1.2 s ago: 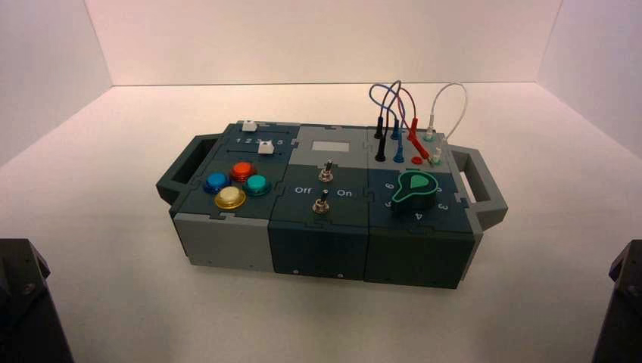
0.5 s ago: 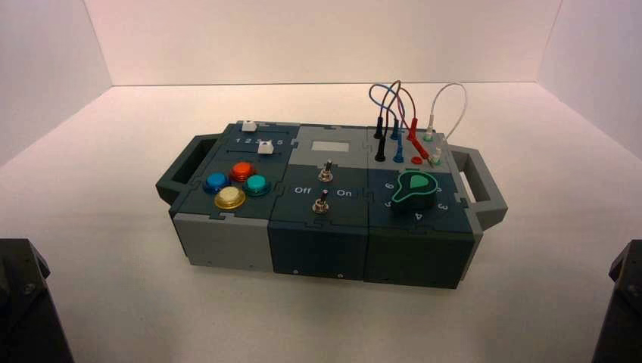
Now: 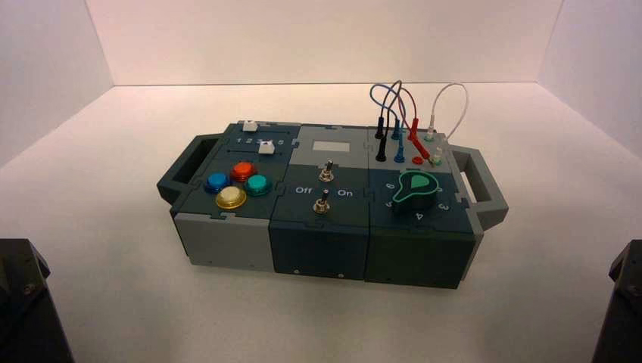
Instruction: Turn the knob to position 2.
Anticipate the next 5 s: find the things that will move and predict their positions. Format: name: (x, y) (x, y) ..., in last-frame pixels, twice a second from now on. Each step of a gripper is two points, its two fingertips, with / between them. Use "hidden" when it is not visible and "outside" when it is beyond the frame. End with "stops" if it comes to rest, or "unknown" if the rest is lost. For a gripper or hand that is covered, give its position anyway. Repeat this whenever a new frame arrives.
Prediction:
robot's left gripper: outside (207, 0)/(207, 0) (241, 48)/(241, 48) (253, 54)/(253, 54) (252, 49)/(252, 49) (249, 36)/(250, 36) (250, 37)/(250, 37) (249, 37)/(249, 37) (255, 36)/(255, 36) stops
robot's right gripper: outside (494, 13)/(494, 13) (459, 59)/(460, 59) (394, 114)/(394, 114) (377, 165)/(378, 165) (379, 180)/(380, 180) (382, 197)/(382, 197) (395, 207)/(396, 207) (408, 203)/(408, 203) (422, 207)/(423, 207) (431, 211)/(432, 211)

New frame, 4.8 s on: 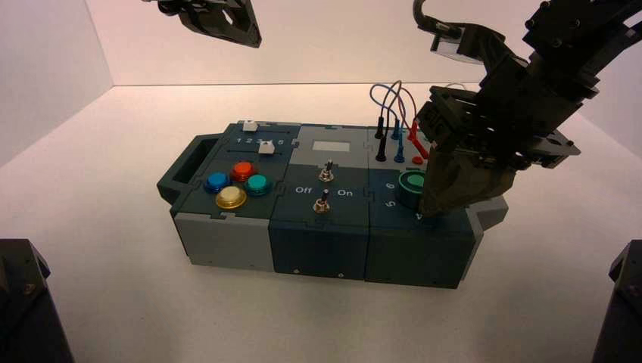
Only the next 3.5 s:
robot's right gripper: (428, 211)/(428, 211) (440, 207)/(441, 207) (452, 190)/(453, 190) (455, 191)/(456, 191) (456, 184)/(457, 184) (454, 183)/(455, 183) (453, 181)/(454, 181) (458, 180)/(459, 180)

